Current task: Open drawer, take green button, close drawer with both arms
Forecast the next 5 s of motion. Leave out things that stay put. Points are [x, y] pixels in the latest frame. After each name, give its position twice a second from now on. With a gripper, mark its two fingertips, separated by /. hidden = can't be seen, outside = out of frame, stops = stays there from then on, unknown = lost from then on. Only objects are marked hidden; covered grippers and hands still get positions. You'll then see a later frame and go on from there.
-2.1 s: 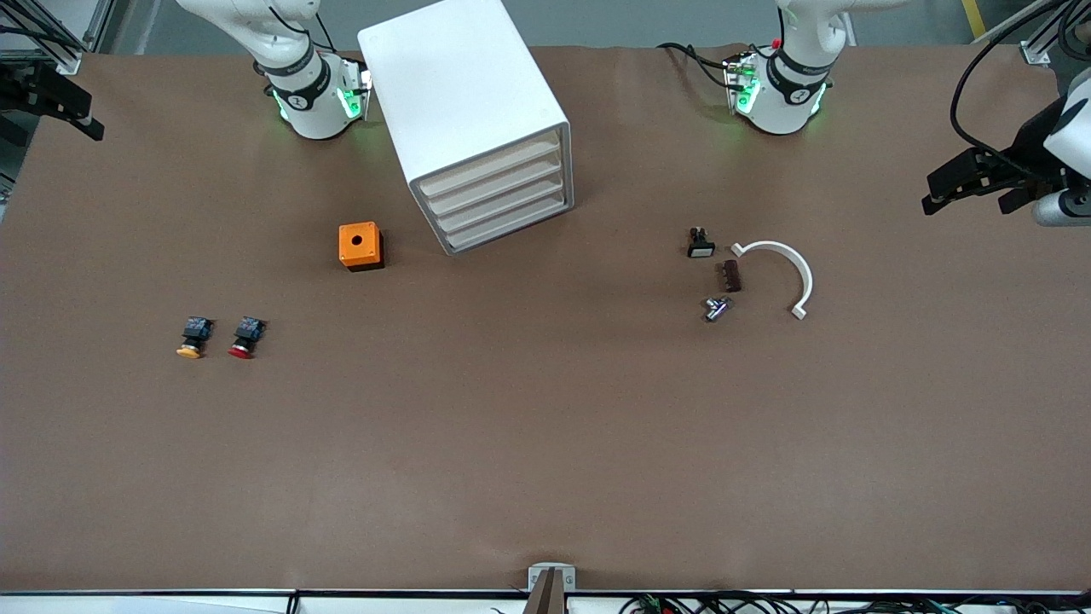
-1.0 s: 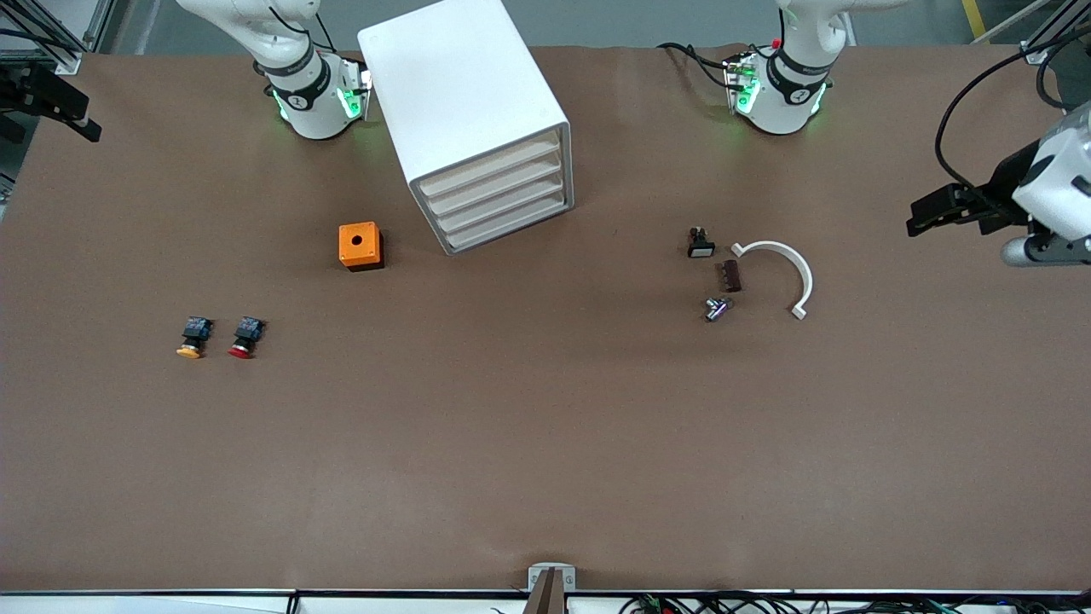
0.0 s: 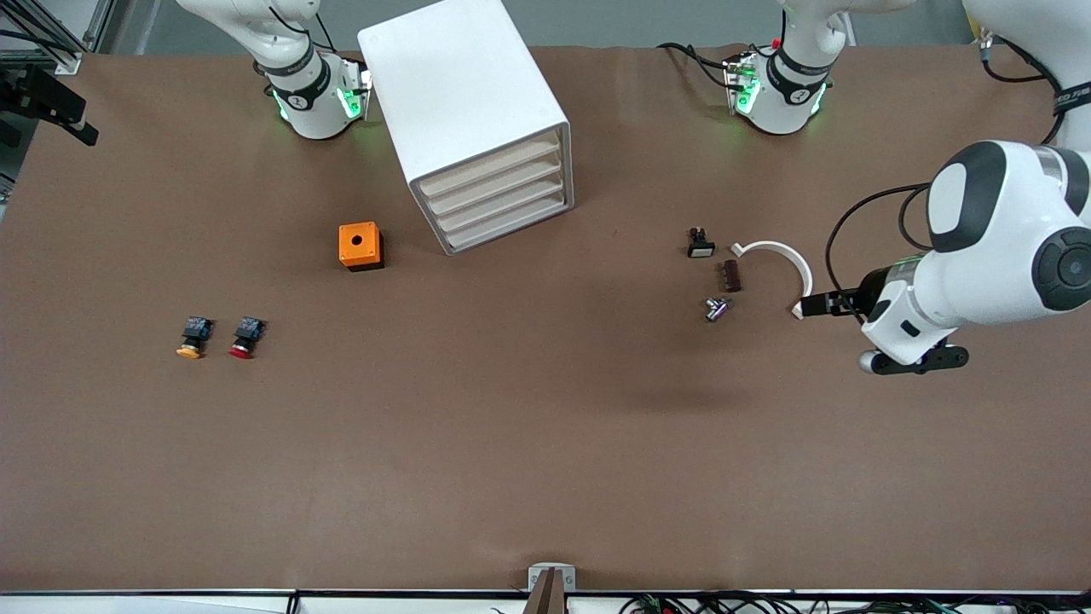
robot's left gripper: [804, 309]/[858, 303] [730, 313]/[773, 291] [656, 308]/[686, 267] [594, 304]/[615, 258] [573, 298]/[585, 253] [560, 282]/[565, 243] [550, 247]/[551, 214] [544, 232]/[544, 208] [539, 212]/[539, 194] [537, 194]/[537, 178] [538, 183]/[538, 178]
robot's right gripper: [21, 141]/[93, 140] [21, 141]/[93, 140] [21, 141]/[93, 140] [21, 141]/[93, 140] [22, 141]/[94, 140] [22, 141]/[94, 140] [24, 140]/[96, 138] [23, 140]/[95, 138] [22, 140]/[94, 138] [51, 169]/[119, 166] [67, 204]/[131, 203]

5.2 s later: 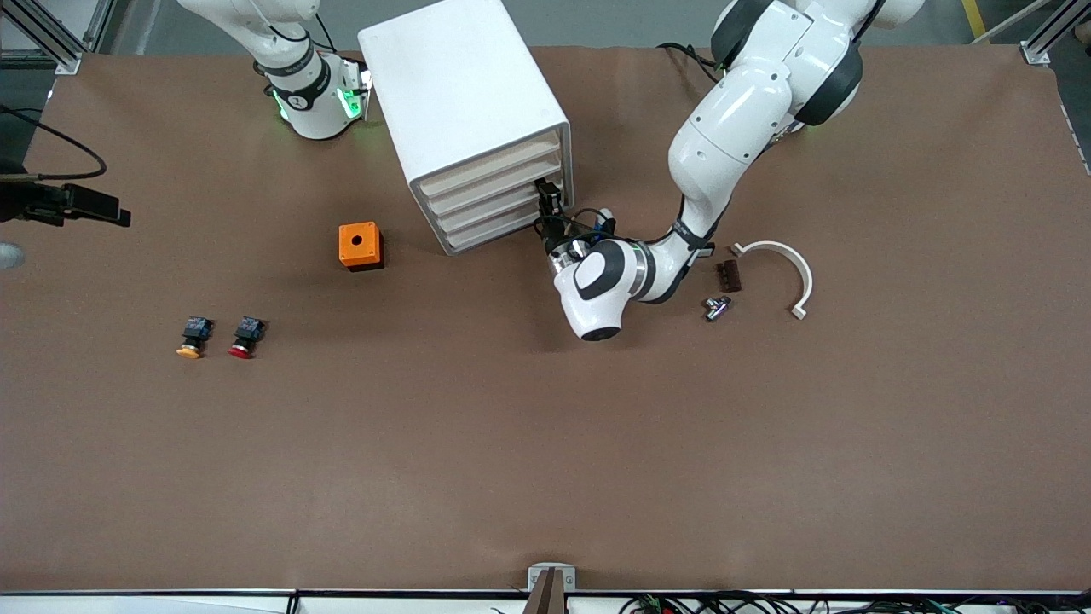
white drawer: [484, 164] [491, 177] [501, 201] [510, 221] stops
green push button: hidden [498, 194] [510, 217] [520, 236] [523, 244] stops
robot's left gripper: [538, 182]/[538, 178] [542, 194]/[542, 189] [559, 224]/[559, 219] [572, 248]/[571, 242] [576, 264]/[575, 247] [574, 283]/[582, 248] [588, 313]/[608, 268] [612, 353]/[640, 311] [628, 406]/[657, 370] [644, 436]/[675, 403] [645, 445]/[676, 414]
robot's right gripper: [65, 219]/[126, 219] [77, 220]/[131, 232] [165, 208]/[212, 241] [264, 200]/[305, 241] [387, 181]/[425, 221] [466, 202]/[500, 240] [494, 220]/[526, 255] [500, 225]/[531, 260] [506, 229]/[535, 263] [511, 228]/[539, 261] [517, 233]/[537, 257]

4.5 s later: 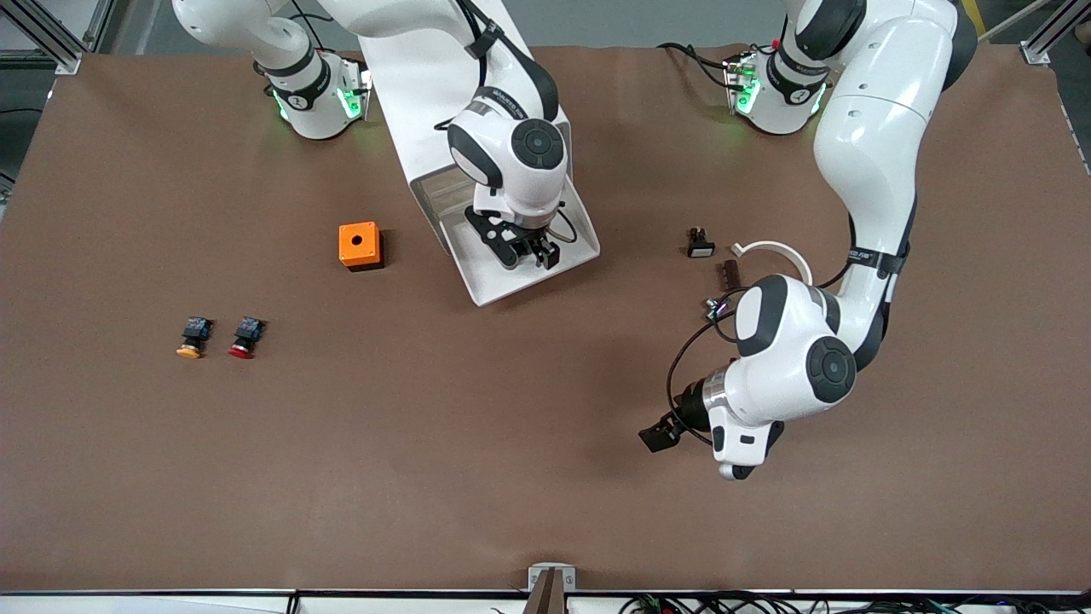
green push button: [523, 244] [526, 245] [483, 267] [431, 293] [379, 318] [333, 333] [304, 339] [287, 338] [285, 338] [291, 338] [298, 339]
robot's left gripper: [644, 437]/[675, 405] [645, 445]/[676, 414] [646, 445]/[678, 414] [651, 447]/[683, 417] [651, 448]/[683, 418] [651, 448]/[683, 418] [645, 437]/[680, 410] [606, 405]/[644, 377] [567, 356]/[606, 330] [555, 322]/[595, 300] [542, 311]/[584, 292]
robot's right gripper: [511, 228]/[539, 261] [517, 233]/[538, 257] [524, 240]/[536, 255] [473, 246]/[490, 261] [373, 302]/[395, 312] [314, 327]/[334, 332] [300, 328]/[319, 333] [281, 329]/[299, 333] [280, 328]/[298, 333] [280, 328]/[299, 332] [262, 322]/[303, 333]

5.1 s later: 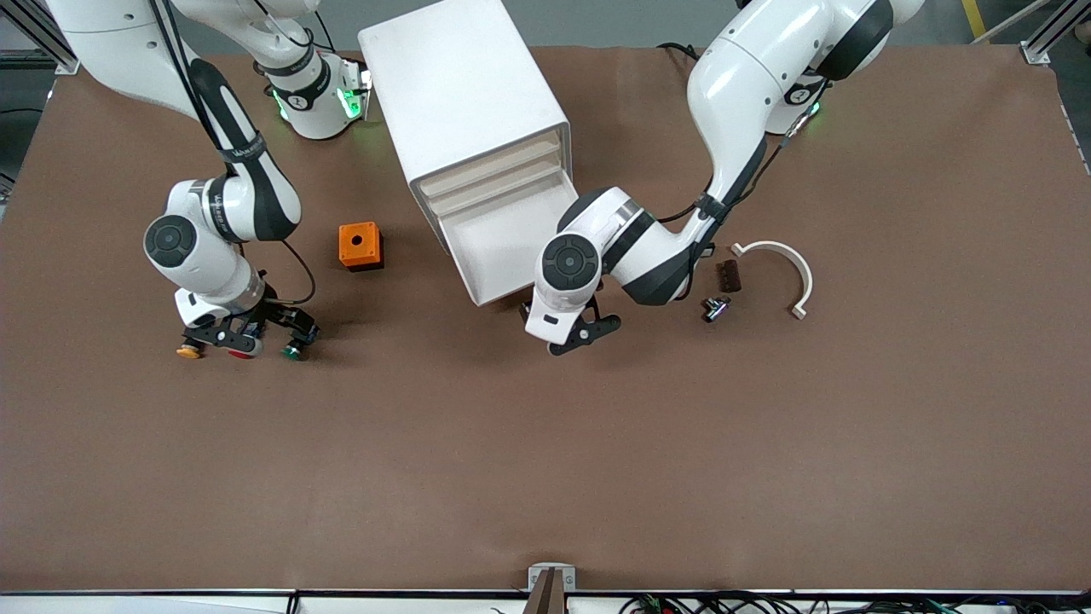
white drawer: [513, 229] [513, 229] [513, 228] [511, 222] [501, 202] [492, 183] [488, 174] [485, 168] stops
robot's left gripper: [538, 312]/[580, 293] [535, 314]/[577, 295] [528, 305]/[570, 287] [518, 290]/[560, 274] [501, 269]/[542, 255] [489, 250]/[529, 235] [485, 240]/[525, 224] [482, 230]/[521, 214] [480, 226]/[519, 210] [478, 237]/[518, 220] [496, 276]/[537, 253]
robot's right gripper: [263, 320]/[303, 331] [224, 298]/[272, 306] [149, 260]/[207, 268] [83, 230]/[148, 240] [52, 230]/[118, 239] [51, 235]/[118, 244] [33, 199]/[102, 208] [52, 175]/[118, 181] [54, 175]/[120, 181] [51, 175]/[120, 180] [42, 171]/[113, 176]

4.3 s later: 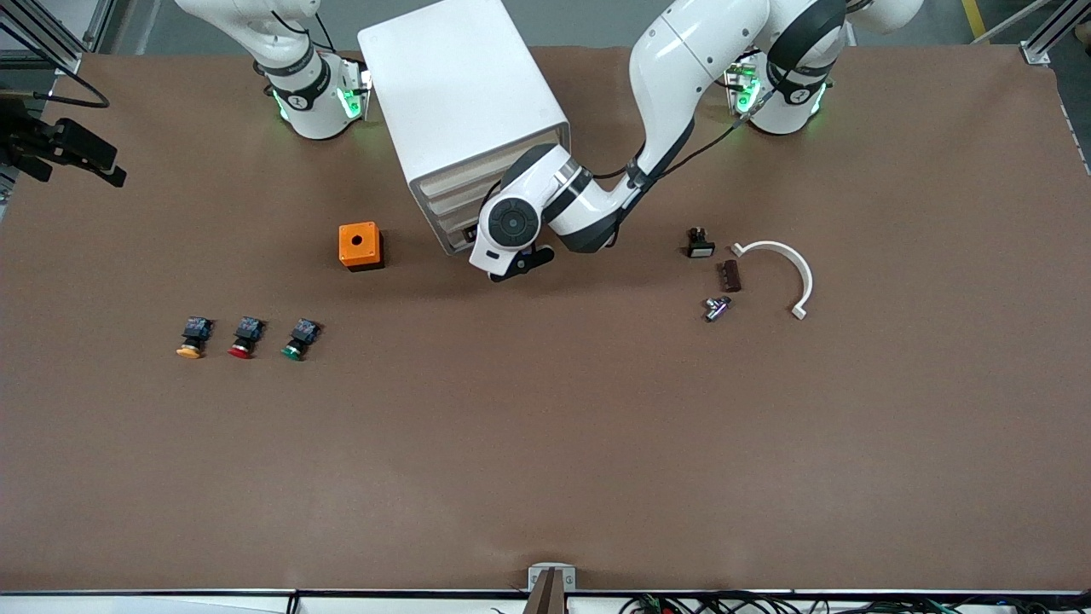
robot's left gripper: [478, 229]/[518, 212] [486, 262]/[527, 241] [537, 291]/[578, 263] [618, 331]/[655, 294] [677, 343]/[720, 315] [803, 304]/[854, 295] [897, 272]/[950, 270] [918, 267]/[972, 264] [981, 270]/[1045, 268] [991, 249]/[1065, 249] [980, 251]/[1056, 250]
robot's right gripper: [52, 176]/[120, 180] [44, 173]/[114, 177] [45, 168]/[115, 172] [46, 166]/[116, 170] [42, 167]/[113, 172] [32, 171]/[103, 177] stops

